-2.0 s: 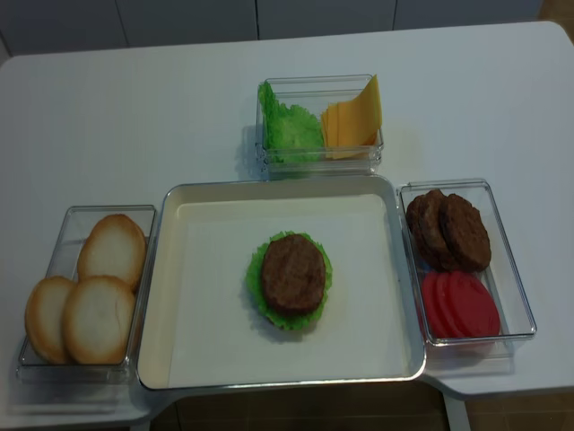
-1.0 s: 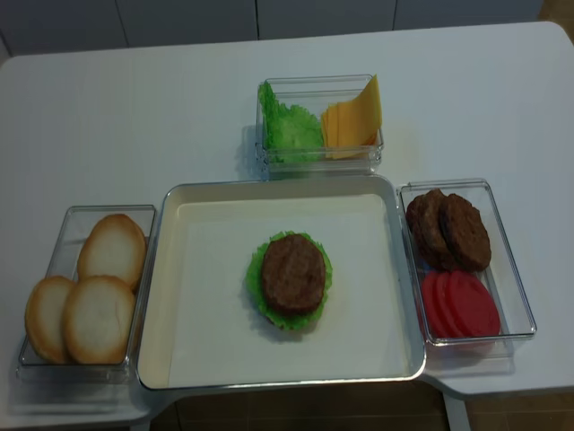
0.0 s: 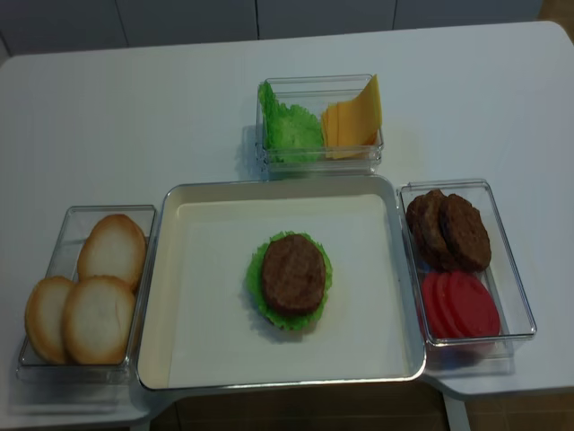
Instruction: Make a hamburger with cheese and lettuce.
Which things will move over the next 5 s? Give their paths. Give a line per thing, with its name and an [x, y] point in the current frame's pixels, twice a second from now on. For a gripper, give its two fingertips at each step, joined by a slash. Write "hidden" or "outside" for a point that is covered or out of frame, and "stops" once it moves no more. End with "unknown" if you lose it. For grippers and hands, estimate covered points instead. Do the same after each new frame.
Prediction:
yellow cheese slice: [361, 116] [361, 116] [361, 116] [361, 116] [361, 116] [361, 116] [361, 115] [363, 113] [371, 99] [385, 77] [399, 55]
black robot gripper: outside outside [511, 90]/[483, 79] [440, 49]/[403, 47] [409, 79]/[381, 76] [384, 96]/[371, 92] [376, 95]/[371, 92] [377, 93]/[373, 90] [380, 75]/[376, 71] [388, 46]/[383, 42] [398, 19]/[393, 15]

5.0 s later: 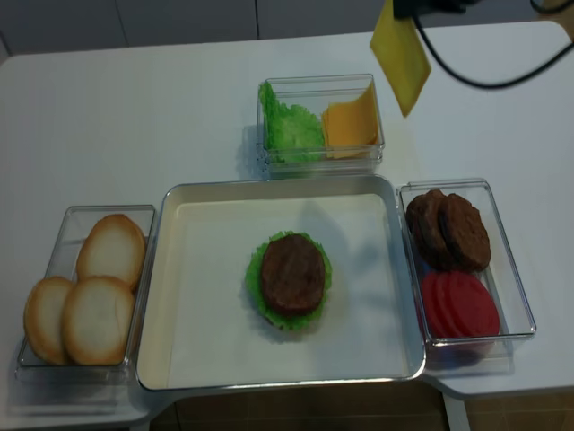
yellow cheese slice: [400, 53] [310, 185] [256, 278] [261, 287] [276, 282] [290, 277] [292, 279] stops
black robot gripper: [399, 17]/[394, 13] [306, 152]/[301, 147] [245, 243]/[240, 238] [253, 252]/[248, 247] [273, 248]/[268, 243] [293, 243]/[288, 240] [292, 245]/[288, 241] [284, 248]/[280, 244] [287, 247]/[282, 243] [290, 251]/[280, 243] [323, 244]/[300, 233]

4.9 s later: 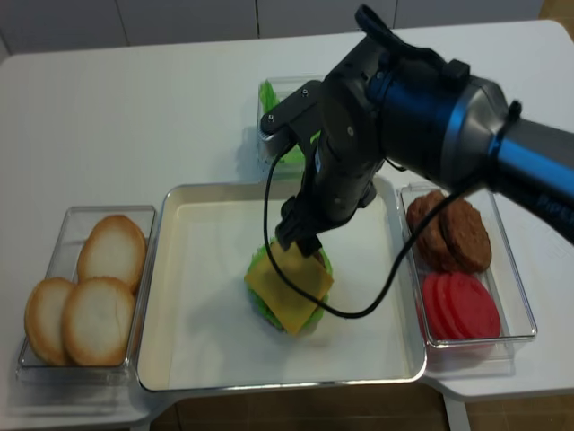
black robot gripper: [308, 255]/[284, 246] [402, 186]/[380, 166] [497, 179]/[478, 176] outside outside outside outside outside outside outside outside

